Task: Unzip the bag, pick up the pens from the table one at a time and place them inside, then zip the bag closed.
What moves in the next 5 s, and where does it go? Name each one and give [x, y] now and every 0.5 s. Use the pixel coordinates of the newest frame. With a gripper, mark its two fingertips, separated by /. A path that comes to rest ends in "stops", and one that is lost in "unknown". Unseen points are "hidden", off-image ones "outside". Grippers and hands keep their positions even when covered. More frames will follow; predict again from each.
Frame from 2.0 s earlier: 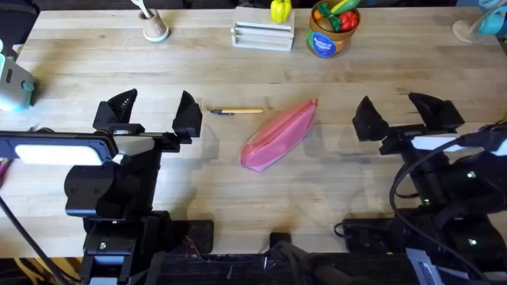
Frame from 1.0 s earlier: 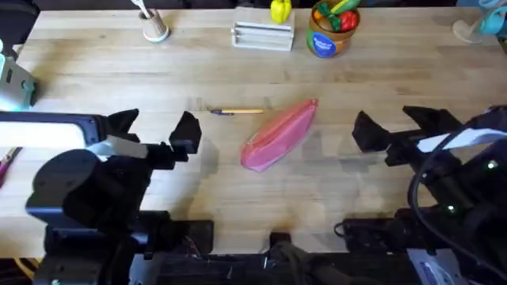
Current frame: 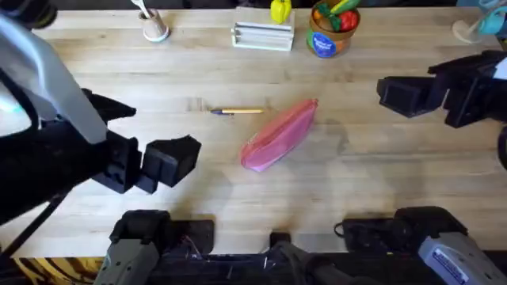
robot's left gripper: [142, 109]/[193, 132] [164, 112]/[209, 137] [170, 98]/[214, 123] [219, 118]/[252, 147] [235, 140]/[269, 167] [240, 135]/[273, 157] [241, 133]/[274, 154] [246, 137]/[275, 156] [261, 146]/[262, 147] stops
robot's right gripper: [388, 79]/[438, 67] [390, 74]/[440, 61] [390, 74]/[440, 61] [390, 74]/[440, 61] [389, 76]/[440, 63] [389, 76]/[440, 63] [389, 76]/[440, 63] [389, 76]/[440, 63] [387, 76]/[436, 64] [349, 91]/[381, 64] [346, 105]/[363, 65]

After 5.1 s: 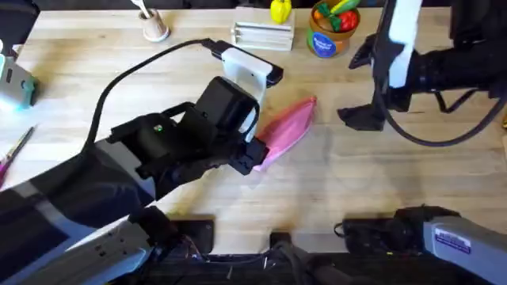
robot's right gripper: [342, 110]/[352, 69] [328, 122]/[318, 85] [326, 124]/[315, 87] [321, 121]/[312, 83] [322, 117]/[314, 82] [320, 114]/[313, 88] [315, 110]/[312, 100] [315, 108]/[313, 103] [318, 103]/[318, 102] [317, 104]/[317, 103] [321, 109]/[321, 108]

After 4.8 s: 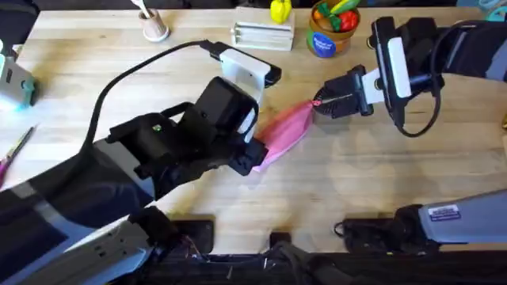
robot's left gripper: [261, 148]/[261, 148] [261, 148]/[261, 148] [260, 148]/[261, 149] [260, 149]/[261, 149] [261, 148]/[261, 148] [261, 148]/[261, 148] [246, 143]/[277, 162] [217, 142]/[252, 163] [188, 132]/[228, 151] [182, 129]/[223, 148] [181, 124]/[221, 148]
robot's right gripper: [318, 107]/[318, 107] [324, 101]/[324, 101] [304, 108]/[303, 108] [276, 132]/[275, 132] [276, 143]/[267, 130] [291, 153]/[265, 119] [292, 137]/[274, 99] [291, 113]/[278, 72] [286, 97]/[286, 95] [293, 103]/[293, 103] [296, 119]/[296, 119]

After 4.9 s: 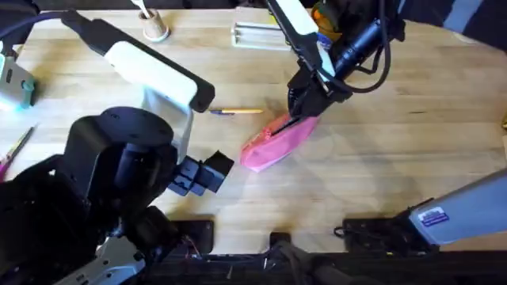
robot's left gripper: [181, 124]/[221, 147] [181, 124]/[221, 147] [181, 124]/[221, 147] [181, 124]/[221, 147] [181, 124]/[221, 148] [181, 123]/[221, 148] [179, 122]/[219, 147] [175, 120]/[216, 145] [120, 112]/[178, 146] [130, 123]/[184, 161] [131, 123]/[185, 162]
robot's right gripper: [294, 116]/[294, 116] [296, 120]/[296, 120] [283, 138]/[283, 138] [281, 139]/[280, 138] [291, 153]/[271, 125] [294, 142]/[276, 113] [278, 115]/[270, 80] [247, 90]/[253, 60] [245, 101]/[253, 76] [235, 117]/[244, 89] [238, 122]/[250, 95]

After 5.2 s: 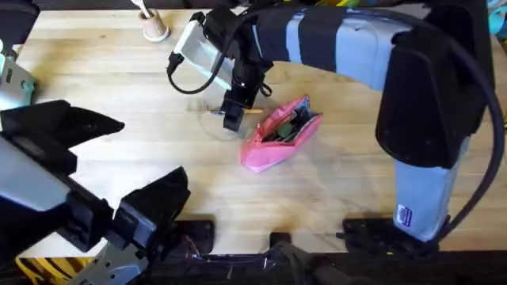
tan pen with blue clip: [237, 112] [238, 108] [249, 82] [298, 79] [333, 96] [310, 110] [291, 122] [287, 128] [284, 133] stops
robot's left gripper: [131, 123]/[185, 161] [131, 123]/[185, 162] [131, 123]/[185, 162] [131, 123]/[185, 162] [131, 123]/[184, 162] [129, 122]/[184, 161] [128, 122]/[182, 160] [128, 122]/[182, 160] [128, 122]/[182, 160] [122, 119]/[178, 156] [163, 110]/[204, 143]
robot's right gripper: [239, 124]/[251, 96] [243, 110]/[244, 109] [254, 82]/[254, 82] [298, 79]/[298, 79] [336, 99]/[336, 99] [328, 115]/[328, 115] [296, 127]/[296, 127] [283, 142]/[283, 142] [293, 159]/[272, 131] [296, 150]/[274, 117] [303, 120]/[302, 78]

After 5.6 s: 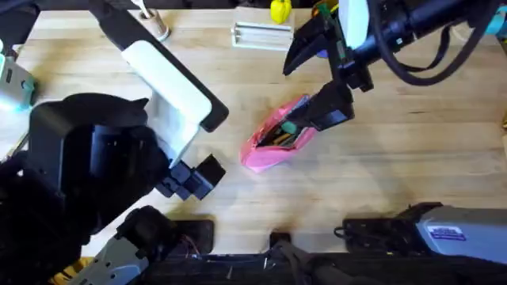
robot's left gripper: [180, 118]/[216, 151] [200, 133]/[229, 166] [201, 135]/[232, 167] [201, 135]/[232, 167] [201, 135]/[232, 167] [201, 136]/[232, 167] [201, 136]/[232, 167] [201, 136]/[232, 167] [201, 135]/[232, 167] [203, 129]/[235, 161] [225, 126]/[252, 158]
robot's right gripper: [289, 115]/[288, 73] [288, 108]/[284, 64] [273, 122]/[262, 87] [272, 123]/[260, 89] [269, 135]/[256, 100] [264, 147]/[250, 117] [263, 144]/[255, 128] [260, 136]/[260, 136] [256, 116]/[256, 116] stops

